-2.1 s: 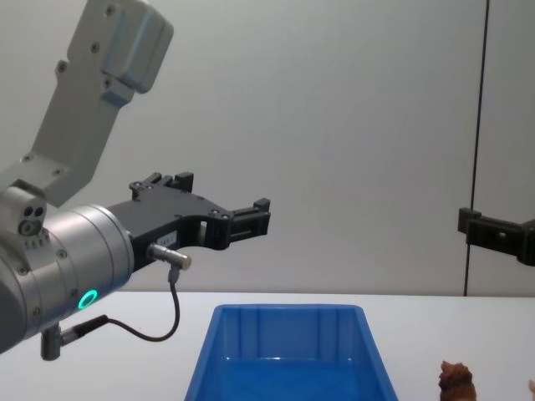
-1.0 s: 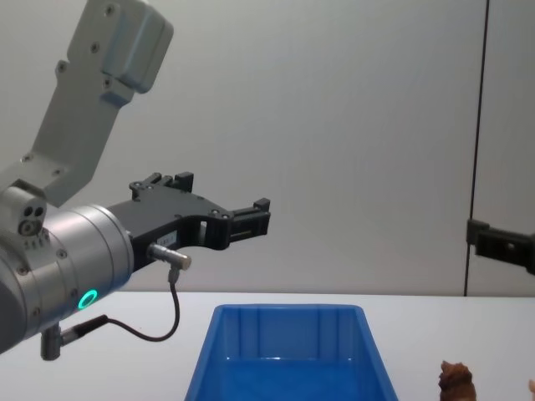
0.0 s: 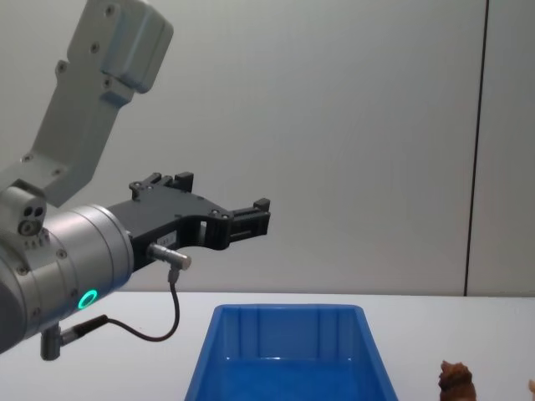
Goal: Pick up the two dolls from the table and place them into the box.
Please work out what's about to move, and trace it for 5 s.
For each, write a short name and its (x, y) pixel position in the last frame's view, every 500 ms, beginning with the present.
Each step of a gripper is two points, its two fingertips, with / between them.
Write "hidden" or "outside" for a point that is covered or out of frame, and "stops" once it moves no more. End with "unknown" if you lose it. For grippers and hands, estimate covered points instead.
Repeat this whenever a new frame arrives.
pink toy pig: (533, 396) (533, 396) (533, 396) (532, 390) (526, 345) (490, 303) (399, 310) hidden hidden hidden hidden
right gripper: outside outside outside outside outside (483, 333)/(519, 314) (396, 342)/(441, 321) (335, 368)/(380, 333) (322, 365)/(374, 322) (385, 362)/(439, 327) (436, 393)/(493, 362)

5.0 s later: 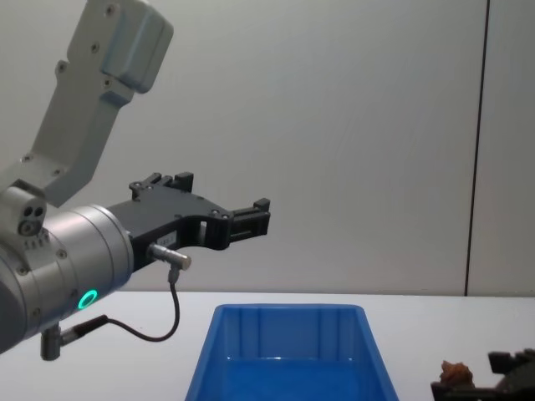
brown toy lion: (458, 393) (458, 393) (458, 393) (458, 380) (451, 348) (419, 319) (366, 336) (294, 374) (286, 372) stops
left gripper: (187, 180)/(264, 206) (187, 180)/(264, 206) (187, 180)/(264, 206) (187, 180)/(264, 206) (187, 180)/(264, 206) (187, 180)/(264, 206) (187, 180)/(264, 206) (187, 180)/(264, 206) (187, 180)/(264, 206) (163, 199)/(240, 226) (132, 222)/(210, 251)
right gripper: (436, 393)/(493, 362) (438, 399)/(498, 399) outside outside (450, 370)/(481, 360) (417, 330)/(448, 319) (363, 322)/(391, 309) (340, 325)/(383, 305) (374, 314)/(428, 292) (402, 317)/(457, 292) (428, 323)/(482, 297)

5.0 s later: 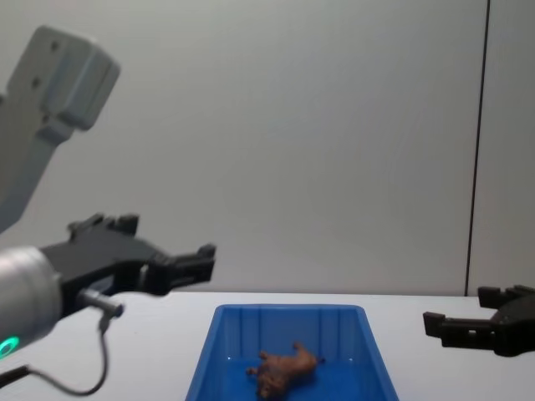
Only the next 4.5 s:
blue rounded toy: hidden hidden hidden hidden hidden hidden hidden (138, 383) (177, 312) (231, 286)
left gripper: (132, 222)/(210, 251) (90, 297)/(167, 329) (78, 363)/(150, 388) (72, 392)/(142, 399) outside outside outside (114, 385)/(126, 387) (155, 316)/(167, 322) (210, 285)/(223, 293)

